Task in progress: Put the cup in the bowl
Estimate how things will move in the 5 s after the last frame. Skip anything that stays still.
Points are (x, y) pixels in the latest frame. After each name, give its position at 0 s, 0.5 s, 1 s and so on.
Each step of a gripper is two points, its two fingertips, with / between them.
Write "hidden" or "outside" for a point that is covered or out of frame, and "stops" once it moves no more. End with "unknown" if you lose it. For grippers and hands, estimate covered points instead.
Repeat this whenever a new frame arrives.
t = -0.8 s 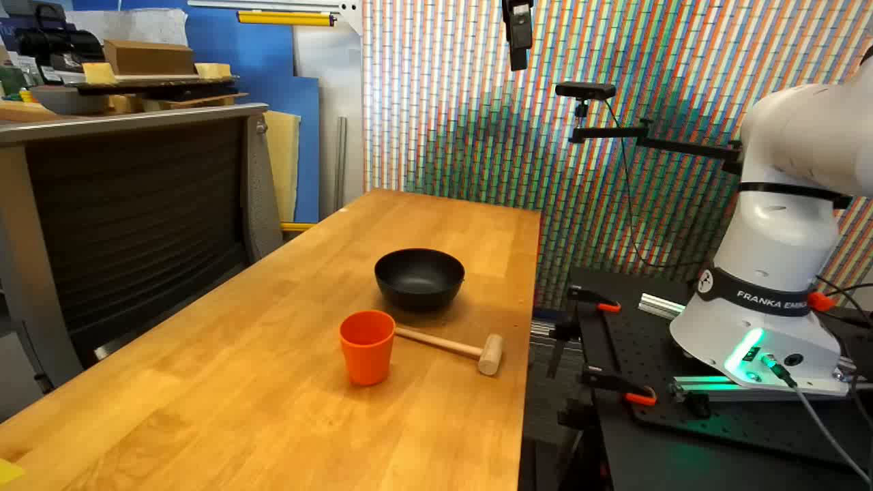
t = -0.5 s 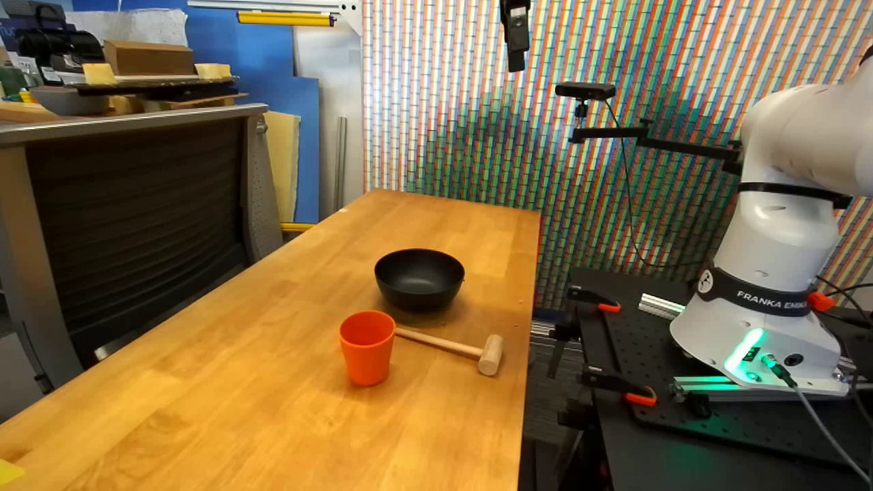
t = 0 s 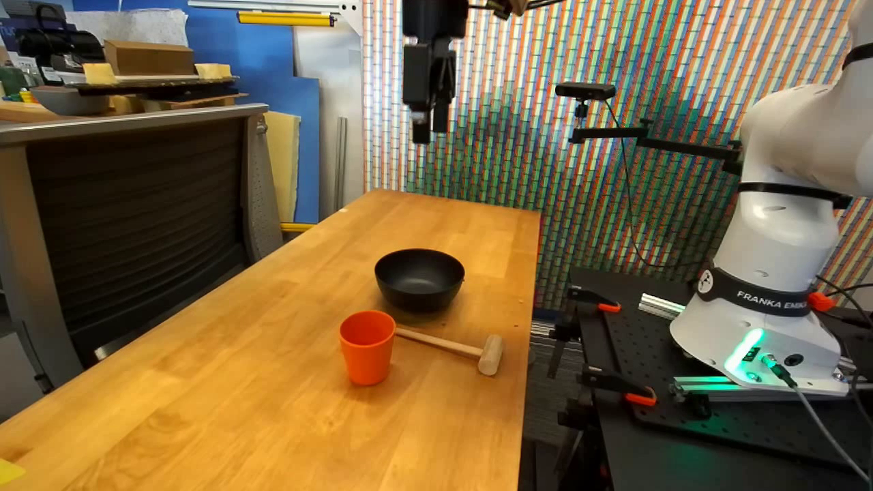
orange cup: (367, 346) (367, 346) (367, 346) (367, 346) (368, 343) (369, 317) (381, 250) (407, 223) (428, 259) (425, 270) (423, 269)
gripper: (439, 132)/(423, 143) (410, 205)/(385, 234) (406, 256)/(379, 294) (404, 285)/(376, 322) (397, 322)/(384, 338) (384, 309)/(382, 311) (393, 224)/(391, 225) (428, 206)/(426, 207) (447, 253)/(445, 255) (439, 260)/(431, 264) (429, 234)/(403, 249)

